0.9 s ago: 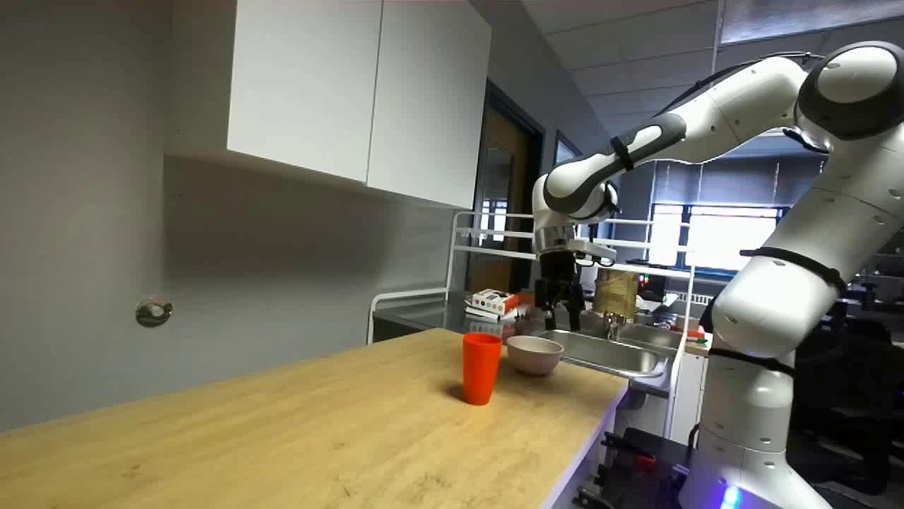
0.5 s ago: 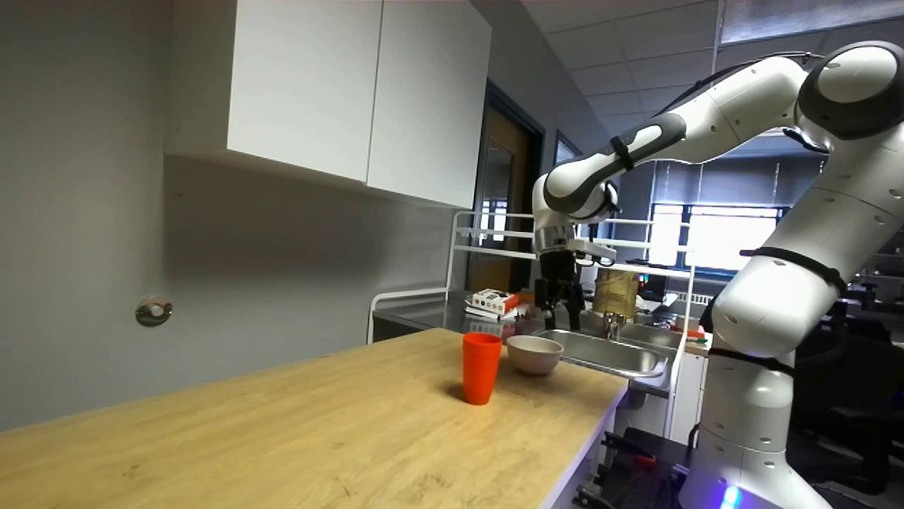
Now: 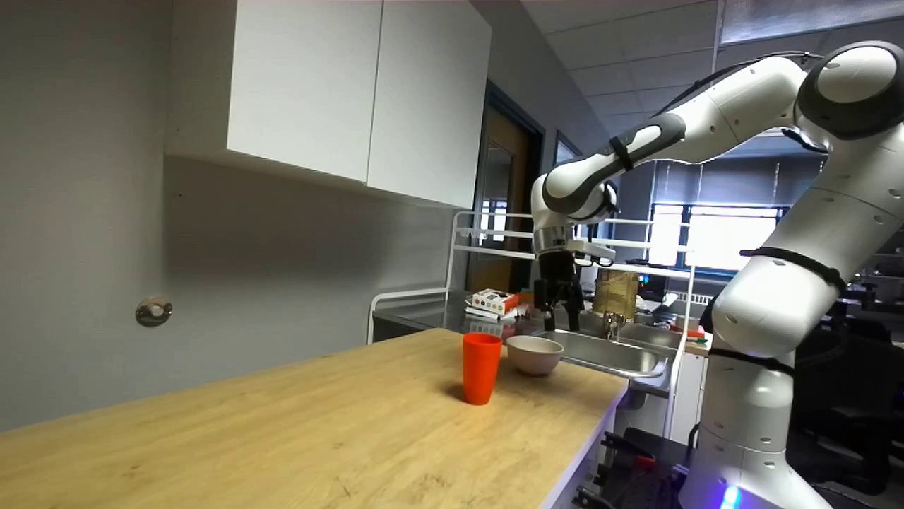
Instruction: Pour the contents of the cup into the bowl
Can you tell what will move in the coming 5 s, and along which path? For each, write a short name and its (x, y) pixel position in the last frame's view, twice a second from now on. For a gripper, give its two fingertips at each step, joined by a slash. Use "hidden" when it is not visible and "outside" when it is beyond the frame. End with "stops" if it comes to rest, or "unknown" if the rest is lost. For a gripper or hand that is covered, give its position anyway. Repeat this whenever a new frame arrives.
orange plastic cup: (480, 368) (480, 368) (480, 368) (480, 368) (480, 368) (480, 368) (480, 368) (478, 365) (478, 349) (485, 337) (496, 331)
gripper: (574, 329)/(551, 329) (548, 335)/(526, 334) (520, 341)/(499, 343) (511, 336)/(490, 343) (495, 327)/(475, 336) (482, 342)/(461, 352) (476, 355)/(460, 362) (470, 358)/(466, 359) (470, 338)/(469, 338) (478, 318)/(477, 318) (493, 317)/(492, 316)

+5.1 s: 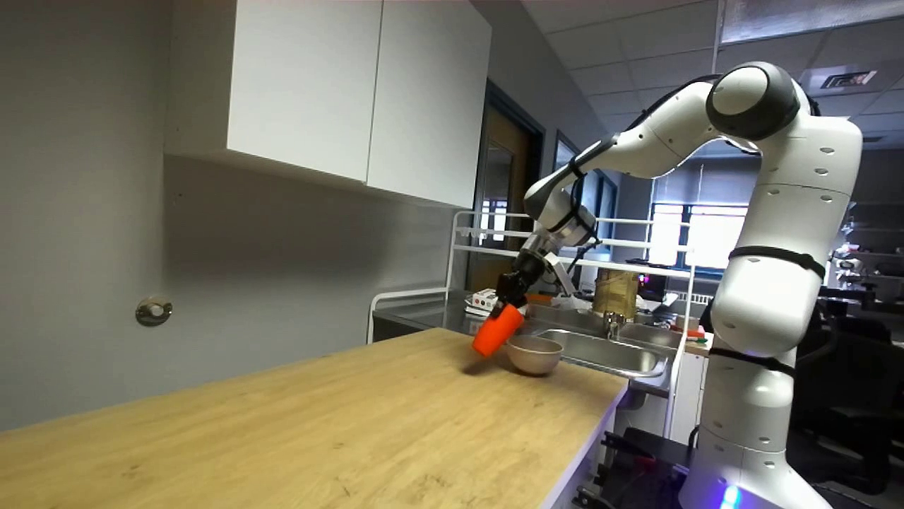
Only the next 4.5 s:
orange plastic cup: (499, 329) (503, 326) (507, 320) (508, 314) (509, 306) stops
gripper: (496, 317)/(495, 317) (504, 313)/(504, 312) (511, 307)/(511, 305) (515, 302)/(515, 301) (517, 296)/(517, 294) stops

